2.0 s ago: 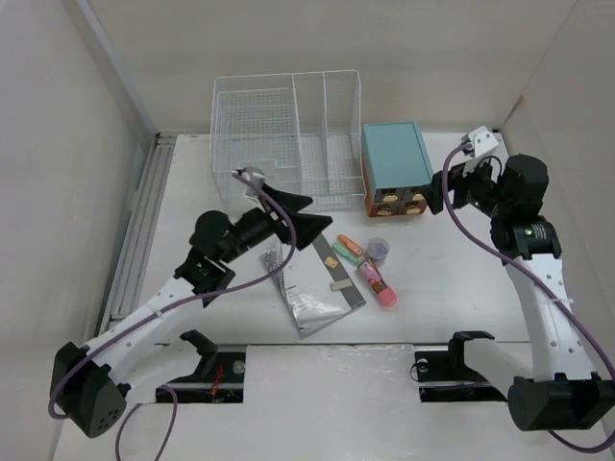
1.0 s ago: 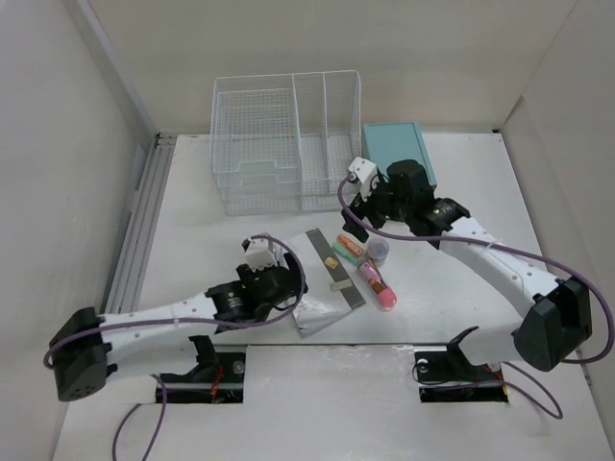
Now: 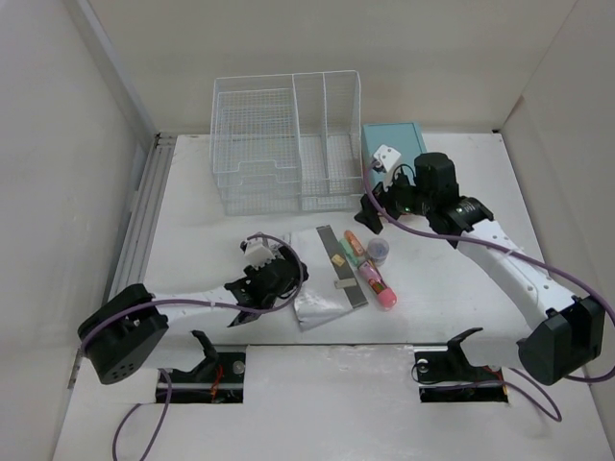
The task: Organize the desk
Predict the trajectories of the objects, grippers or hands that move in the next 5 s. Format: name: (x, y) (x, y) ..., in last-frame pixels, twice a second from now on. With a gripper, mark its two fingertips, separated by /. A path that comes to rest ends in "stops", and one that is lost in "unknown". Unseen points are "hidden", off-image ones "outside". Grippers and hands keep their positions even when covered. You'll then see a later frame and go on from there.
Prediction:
white and grey booklet: (319, 278) (319, 279) (317, 282) (311, 285) (311, 274) (307, 261) (303, 244) (310, 238) (318, 232) (325, 229) (348, 176)
pink-capped tube: (378, 284) (381, 284) (385, 284) (386, 284) (377, 287) (372, 290) (385, 285) (392, 283) (383, 285) (372, 289) (376, 288)
orange highlighter: (355, 243) (362, 237) (366, 232) (370, 229) hidden hidden (370, 229) stops
green highlighter: (349, 252) (358, 249) (365, 247) (371, 246) stops
small clear round jar: (378, 251) (382, 249) (386, 247) stops
small yellow eraser: (338, 260) (338, 262) (334, 265) (327, 267) (334, 266) (340, 265) stops
grey rectangular eraser: (346, 282) (346, 285) (344, 287) (338, 289) (336, 287) (330, 284) (330, 291) (336, 296) stops
robot's left gripper: (280, 278)/(303, 267) (306, 273)/(310, 270) (305, 278)/(308, 275) (275, 287)/(278, 285) (282, 268)/(286, 266) (290, 248)/(294, 247) (290, 231)/(294, 231) (298, 224)/(301, 224) (306, 219)/(308, 219) (302, 221)/(305, 221) (264, 189)/(293, 187)
robot's right gripper: (355, 215)/(374, 190) (356, 217)/(375, 193) (358, 221)/(375, 197) (357, 230)/(371, 207) (354, 248)/(360, 226) (346, 248)/(351, 228) (338, 240)/(342, 226) (338, 231)/(334, 215) (337, 214)/(332, 202) (345, 213)/(345, 211) (374, 166)/(374, 164)

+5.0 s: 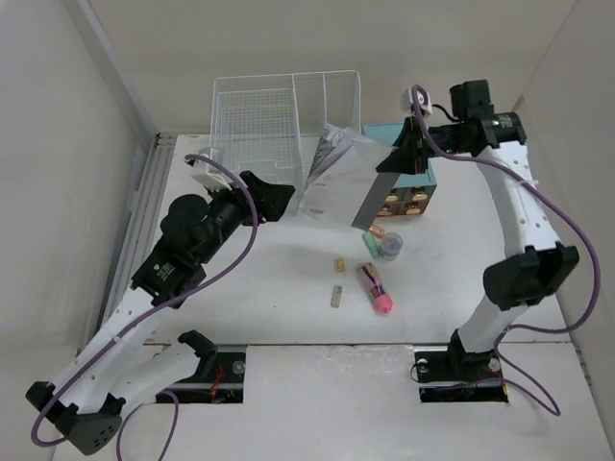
white and grey booklet: (348, 178) (357, 118) (354, 98) (345, 111) (343, 120) (341, 122) (340, 122) (340, 122) (340, 126) (341, 133) (344, 137)
pink-capped tube: (376, 288) (387, 284) (388, 284) (378, 287) (377, 287) (386, 285) (391, 282) (379, 286) (378, 287) (386, 285) (388, 284)
robot's left gripper: (264, 189)/(293, 187) (247, 205)/(279, 204) (239, 229)/(272, 229) (241, 237)/(274, 236) (249, 240)/(281, 239) (247, 240)/(278, 239) (247, 243)/(278, 241) (250, 245)/(281, 243) (253, 246)/(283, 244) stops
robot's right gripper: (374, 166)/(374, 164) (385, 87)/(387, 85) (368, 94)/(370, 93) (354, 104)/(356, 103) (352, 110)/(353, 109) (348, 106)/(351, 106) (346, 105)/(348, 104) (345, 104)/(347, 104) (345, 104)/(348, 103) (343, 119)/(345, 118) (338, 128)/(362, 119)

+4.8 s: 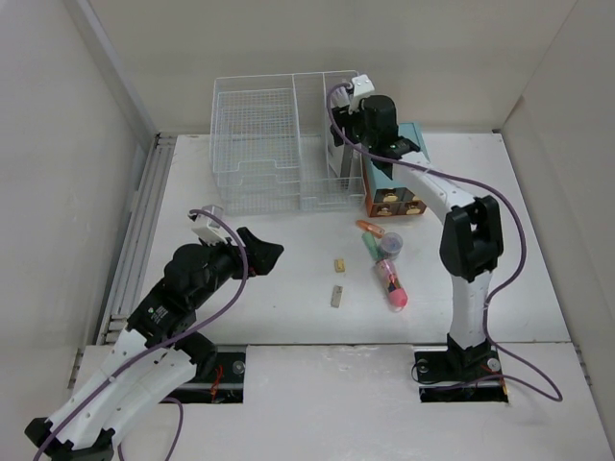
pink-capped tube: (391, 283) (382, 286) (380, 286) (383, 285) (389, 283) (380, 286) (389, 285) (413, 280) (446, 277) (476, 280) (490, 283)
clear drawer with gold handle: (388, 188) (388, 188) (388, 188) (388, 188) (388, 188) (388, 188) (390, 195) (392, 206) (394, 211) stops
robot's left gripper: (253, 248)/(283, 246) (275, 245)/(294, 245) (310, 265)/(335, 268) (336, 285)/(364, 289) (349, 281)/(377, 281) (359, 279)/(388, 278) (366, 279)/(396, 279) (374, 282)/(405, 283) (368, 291)/(400, 294) (350, 282)/(383, 282) (341, 284)/(374, 284)
robot's right gripper: (332, 128)/(353, 120) (384, 132)/(389, 129) (403, 195)/(421, 187) (378, 223)/(394, 222) (376, 204)/(392, 205) (382, 200)/(393, 201) (385, 212)/(396, 213) (388, 225)/(399, 226) (390, 232)/(401, 232) (386, 234)/(407, 232) (401, 235)/(422, 230)

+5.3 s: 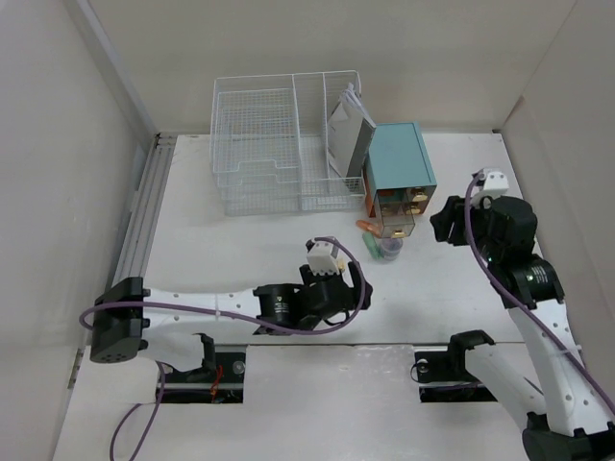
pink-capped tube: hidden (550, 299) hidden (557, 302) (554, 303) (554, 303) (554, 303) hidden hidden (537, 226) (459, 183)
robot's left gripper: (338, 287)/(371, 288) (325, 290)/(356, 291) (316, 291)/(346, 293) (318, 291)/(348, 294) (318, 292)/(348, 296) (320, 295)/(350, 299) (321, 300)/(351, 305) (322, 300)/(352, 304) (322, 300)/(353, 305) (324, 302)/(354, 306) (328, 298)/(359, 302)
robot's right gripper: (432, 216)/(452, 215) (468, 221)/(496, 224) (496, 228)/(520, 227) (519, 272)/(544, 268) (536, 283)/(562, 279) (541, 303)/(568, 301) (541, 308)/(564, 307) (551, 305)/(568, 305) (537, 298)/(553, 294) (542, 245)/(555, 234) (449, 195)/(457, 182)

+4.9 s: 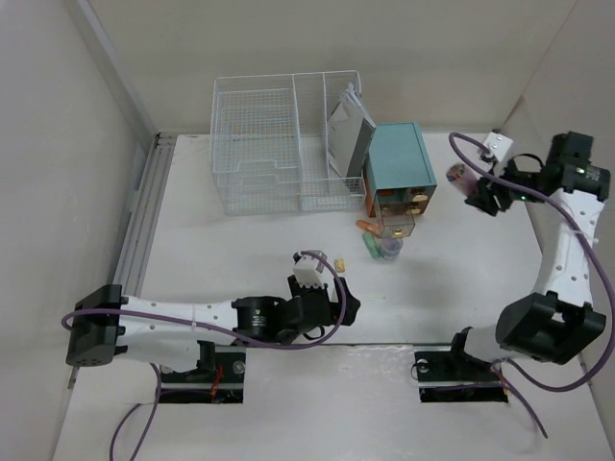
pink-capped tube: (470, 184) (404, 175) (397, 189) (396, 198) (395, 210) (394, 217) (393, 220) (395, 219) (394, 219) (393, 219) (394, 195)
clear drawer with gold handle: (394, 213) (394, 213) (394, 213) (394, 214) (395, 220) (396, 225) (395, 226) (395, 226) (395, 226) (396, 225) (393, 202)
robot's left gripper: (327, 298)/(358, 302) (328, 298)/(360, 301) (328, 298)/(360, 301) (327, 299)/(358, 301) (326, 299)/(357, 301) (324, 299)/(354, 301) (322, 300)/(352, 302) (323, 300)/(353, 301) (373, 271)/(375, 271) (399, 258)/(401, 258) (391, 228)/(393, 228)
robot's right gripper: (466, 200)/(474, 186) (397, 183)/(407, 174) (390, 196)/(401, 190) (388, 207)/(399, 201) (390, 216)/(402, 209) (386, 225)/(397, 218) (378, 225)/(396, 213) (387, 216)/(400, 207) (441, 187)/(441, 187) (443, 203)/(443, 203) (424, 205)/(429, 206)

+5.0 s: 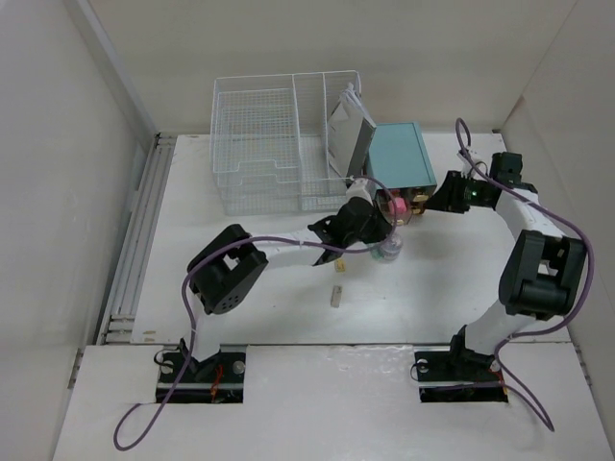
pink-capped tube: (394, 194) (388, 183) stops
clear drawer with gold handle: (393, 201) (389, 190) stops
clear drawer with gold handle: (417, 188) (417, 188) (417, 188) (418, 191) (422, 204) (425, 210) stops
robot's left gripper: (391, 228)/(393, 228) (384, 210)/(386, 209) (380, 204)/(382, 204) (380, 205)/(382, 204) (380, 205)/(381, 204) (376, 206)/(379, 206) (372, 213)/(394, 212) (365, 246)/(390, 255) (363, 245)/(388, 257) (376, 243)/(401, 256) (378, 238)/(399, 249)
robot's right gripper: (424, 205)/(429, 206) (416, 197)/(424, 201) (410, 194)/(418, 200) (410, 202)/(418, 206) (419, 224)/(426, 227) (418, 237)/(431, 240) (417, 243)/(428, 242) (431, 218)/(431, 218) (441, 200)/(441, 200) (449, 199)/(449, 199) (451, 201)/(451, 201)

